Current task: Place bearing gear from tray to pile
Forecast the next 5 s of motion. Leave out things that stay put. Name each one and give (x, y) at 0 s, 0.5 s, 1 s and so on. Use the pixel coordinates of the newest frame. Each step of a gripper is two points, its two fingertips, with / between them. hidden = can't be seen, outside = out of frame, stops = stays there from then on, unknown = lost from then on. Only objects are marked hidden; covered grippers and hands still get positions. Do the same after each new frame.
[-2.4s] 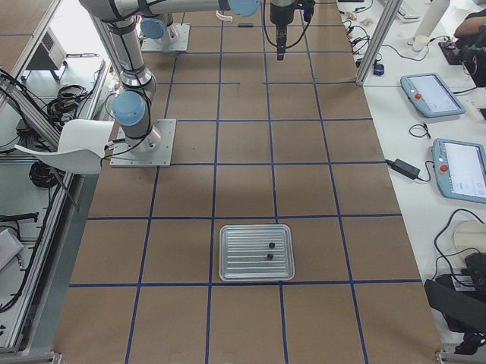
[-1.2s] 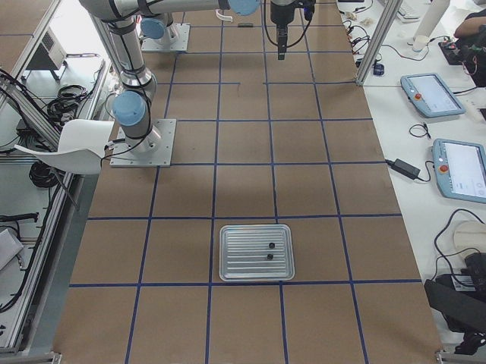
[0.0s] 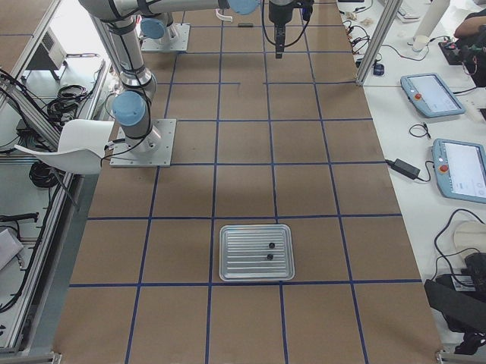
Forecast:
small black bearing gear: (270, 257) (270, 257) (270, 257) (270, 257) (270, 257) (270, 257) (270, 257) (270, 257) (270, 257) (270, 257) (269, 230)
robot's right gripper: (279, 39)/(280, 56) (281, 48)/(289, 65) (278, 85)/(292, 103) (264, 144)/(283, 164) (269, 204)/(288, 223) (266, 237)/(283, 256) (264, 248)/(281, 264) (265, 249)/(281, 264) (266, 252)/(278, 262) (269, 255)/(274, 259) (267, 230)/(271, 236)

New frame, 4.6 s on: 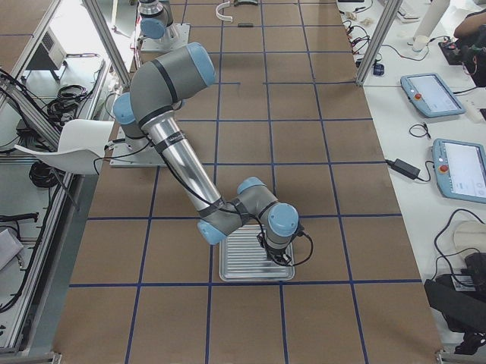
small black bearing gear: (270, 257) (269, 226) (275, 169) (278, 123) (278, 94) (270, 86) (267, 82) hidden hidden hidden hidden
robot's left gripper: outside outside outside outside outside outside outside outside (266, 5)/(268, 15) (264, 40)/(266, 51) (262, 60)/(266, 72)
robot's right gripper: (269, 254)/(273, 259) (267, 224)/(271, 229) (274, 167)/(276, 173) (278, 113)/(279, 117) (278, 92)/(278, 95) (272, 82)/(271, 86) (265, 79)/(264, 82) (273, 75)/(269, 86) (282, 92)/(282, 107) (279, 143)/(285, 161) (278, 195)/(284, 215)

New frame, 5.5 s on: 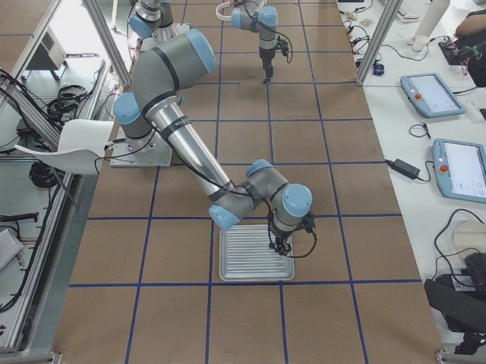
small black bearing gear: (266, 82) (266, 82) (266, 82) (266, 78) (268, 70) (269, 62) hidden hidden hidden (247, 14) (247, 14)
small black bearing gear: (272, 246) (272, 246) (272, 246) (272, 245) (271, 243) (271, 240) (267, 194) (263, 149) (265, 121) (268, 92) (267, 86)
robot's left gripper: (264, 69)/(267, 80) (264, 71)/(267, 82) (264, 76)/(266, 84) (264, 77)/(265, 84) (263, 79)/(263, 82) (267, 61)/(268, 64) (267, 24)/(266, 26) (257, 6)/(257, 8) (248, 8)/(248, 10) (248, 7)/(248, 12) (257, 9)/(257, 15)
robot's right gripper: (271, 230)/(278, 250) (269, 237)/(276, 257) (268, 239)/(274, 255) (269, 241)/(273, 253) (269, 243)/(272, 251) (269, 236)/(271, 242) (268, 192)/(270, 198) (261, 145)/(261, 150) (264, 110)/(263, 114) (270, 87)/(268, 90) (266, 79)/(263, 81)

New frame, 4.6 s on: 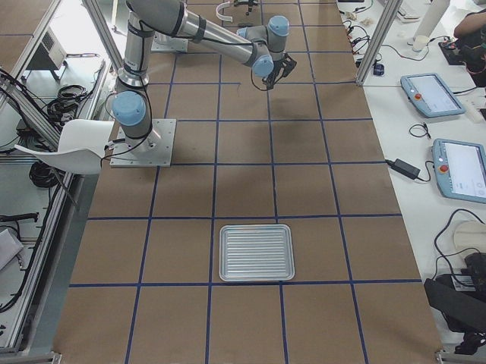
robot's left gripper: (249, 6)/(248, 12) (258, 9)/(258, 14) (265, 15)/(265, 20) (267, 25)/(268, 31) (267, 39)/(268, 48) (268, 57)/(270, 67) (270, 71)/(272, 82) (264, 74)/(265, 86) stops
robot's right gripper: (270, 85)/(267, 87) (265, 79)/(262, 81) (271, 77)/(262, 84) (288, 67)/(278, 78) (286, 50)/(282, 63) (277, 35)/(282, 50) (270, 35)/(274, 50) (262, 34)/(264, 50) (266, 32)/(265, 48) (268, 35)/(267, 50) (266, 36)/(269, 51)

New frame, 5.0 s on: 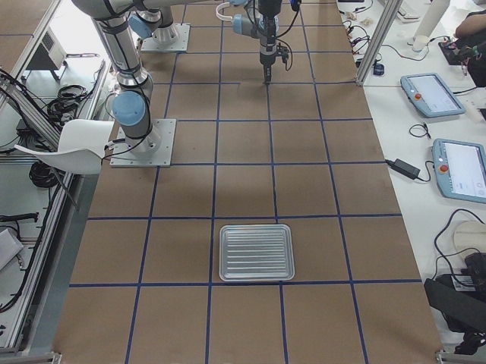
small black bearing gear: (266, 83) hidden hidden hidden hidden hidden hidden hidden (250, 14) stops
robot's left gripper: (265, 78)/(266, 84) (265, 78)/(265, 81) (266, 69)/(267, 73) (266, 29)/(266, 32) (255, 8)/(255, 10) (246, 4)/(246, 6) (247, 10)/(247, 12) (248, 12)/(248, 15) (248, 13)/(248, 15) (248, 12)/(249, 14) (250, 4)/(251, 11)

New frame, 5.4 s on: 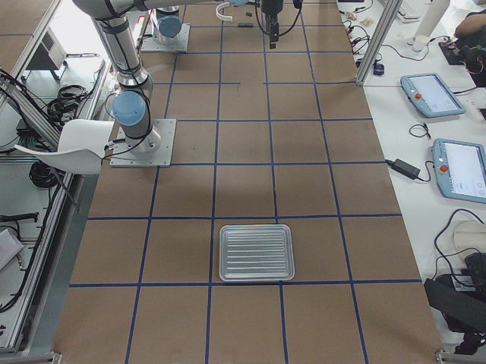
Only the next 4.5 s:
robot's left gripper: outside/(258, 8) outside outside stops

